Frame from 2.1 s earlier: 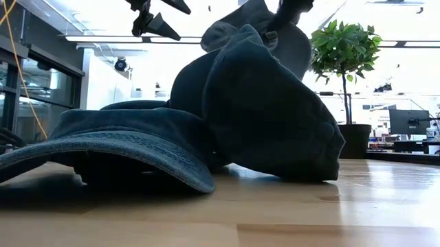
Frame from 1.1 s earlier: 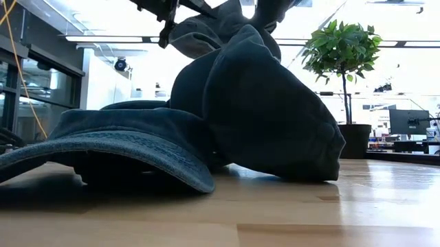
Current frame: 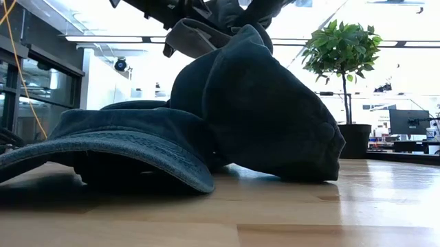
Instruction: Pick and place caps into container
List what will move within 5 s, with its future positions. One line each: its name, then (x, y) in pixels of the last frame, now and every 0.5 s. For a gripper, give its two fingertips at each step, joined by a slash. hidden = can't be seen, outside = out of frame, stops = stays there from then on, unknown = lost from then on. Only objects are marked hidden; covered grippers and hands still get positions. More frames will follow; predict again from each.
gray cap: (222, 34) (223, 34) (223, 36) (214, 41) (210, 48) (205, 56) (200, 63) (197, 86) (193, 103) (193, 107) (191, 117)
robot's left gripper: (216, 48)/(223, 32) (218, 42)/(218, 42) (216, 46)/(216, 46) (211, 49)/(211, 49) (209, 41)/(209, 41) (205, 33)/(205, 33) (192, 50)/(192, 50) (194, 74)/(194, 74) (187, 91)/(187, 91) (193, 85)/(193, 85) (194, 96)/(196, 93)
robot's right gripper: (234, 25)/(233, 26) (234, 25)/(234, 26) (236, 30)/(235, 31) (236, 32)/(237, 34) (245, 25)/(247, 28) (260, 33)/(261, 36) (265, 39)/(267, 41) (265, 38)/(266, 41) (266, 40)/(268, 42) (267, 41)/(268, 42) (268, 43)/(269, 45)

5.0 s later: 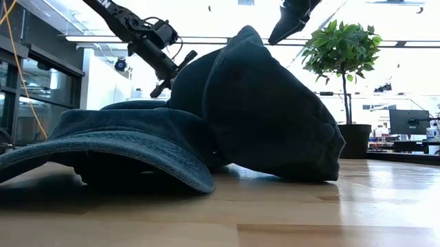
gray cap: (191, 117) (189, 120) (188, 122) (187, 122) stops
robot's left gripper: (194, 96)/(196, 93) (186, 104)/(199, 92) (183, 105)/(196, 94) (182, 106)/(195, 96) (166, 82)/(179, 78) (153, 67)/(166, 64) (146, 64)/(162, 58) (105, 70)/(127, 63) (69, 90)/(87, 83) (55, 106)/(73, 95) (55, 111)/(79, 96)
robot's right gripper: (268, 43)/(269, 45) (269, 50)/(270, 52) (268, 52)/(269, 54) (268, 52)/(269, 54) (267, 51)/(269, 54) (266, 50)/(267, 53) (266, 44)/(266, 49) (280, 55)/(278, 62) (270, 32)/(268, 40) (208, 41)/(207, 50) (206, 89)/(198, 83)

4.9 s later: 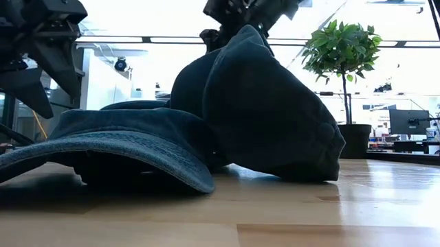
dark blue cap: (166, 134) (166, 134) (166, 134) (167, 135) (167, 136) (167, 127) (168, 109) (188, 78) (221, 57) (255, 60) (260, 69)
dark teal cap: (256, 110) (256, 110) (256, 110) (256, 110) (257, 110) (242, 119) (221, 131) (225, 130) stops
robot's left gripper: (52, 112)/(75, 97) (60, 109)/(87, 92) (54, 111)/(83, 95) (46, 114)/(76, 98) (44, 114)/(75, 98) (45, 114)/(75, 98) (50, 112)/(80, 96) (53, 111)/(83, 94) (57, 108)/(87, 88) (60, 106)/(89, 85) (62, 105)/(91, 83)
robot's right gripper: (202, 81)/(196, 77) (199, 96)/(192, 89) (188, 113)/(178, 97) (171, 128)/(161, 110) (171, 133)/(163, 119) (170, 116)/(170, 115) (184, 88)/(184, 88) (200, 52)/(200, 52) (234, 36)/(234, 36) (261, 47)/(261, 47) (267, 57)/(267, 57)

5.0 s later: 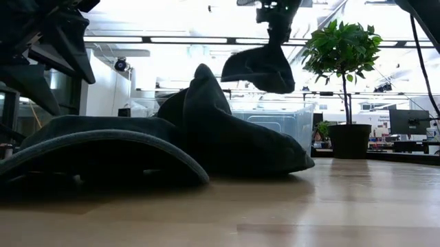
dark blue cap: (260, 69) (263, 97) (261, 113) (261, 115) (261, 113) (260, 111) (259, 109) (260, 105) (260, 102) (260, 102) (256, 122)
robot's left gripper: (62, 105)/(91, 83) (62, 105)/(91, 82) (62, 104)/(92, 81) (62, 104)/(92, 81) (62, 104)/(92, 80) (62, 104)/(92, 80) (63, 104)/(92, 80) (64, 103)/(92, 80) (66, 102)/(92, 79) (61, 104)/(85, 80) (55, 105)/(79, 82)
robot's right gripper: (267, 57)/(267, 57) (269, 88)/(269, 88) (276, 104)/(275, 104) (274, 103)/(273, 103) (274, 101)/(273, 101) (273, 99)/(273, 99) (269, 99)/(269, 98) (272, 94)/(272, 94) (270, 87)/(270, 87) (272, 87)/(270, 86) (275, 90)/(273, 85)

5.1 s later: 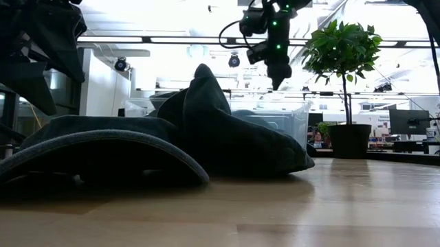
robot's left gripper: (55, 105)/(78, 82) (56, 105)/(79, 82) (59, 104)/(82, 81) (68, 99)/(91, 73) (127, 89)/(148, 61) (145, 88)/(168, 57) (158, 85)/(181, 56) (156, 87)/(180, 57) (152, 91)/(176, 62) stops
robot's right gripper: (275, 90)/(275, 85) (246, 82)/(249, 85) (236, 41)/(239, 48) (240, 31)/(245, 40) (235, 69)/(242, 74) (275, 108)/(282, 116) (292, 132)/(301, 145) (283, 123)/(301, 149) (267, 139)/(288, 165) (243, 143)/(264, 170) (241, 146)/(260, 170)

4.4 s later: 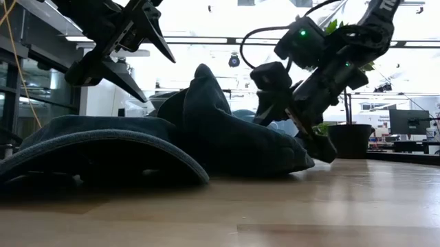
dark teal cap: (227, 129) (227, 129) (228, 129) (229, 132) (229, 138) (244, 140) (256, 113) (260, 85) (264, 67) (265, 75) (264, 98)
blue denim cap: (102, 151) (102, 151) (102, 151) (99, 151) (96, 150) stops
robot's right gripper: (246, 140)/(267, 167) (239, 143)/(258, 169) (251, 154)/(260, 168) (251, 155)/(253, 158) (249, 151)/(249, 152) (261, 135)/(261, 137) (269, 103)/(269, 105) (275, 77)/(275, 78) (277, 49)/(278, 49) (273, 56)/(274, 56) (270, 83)/(271, 83)

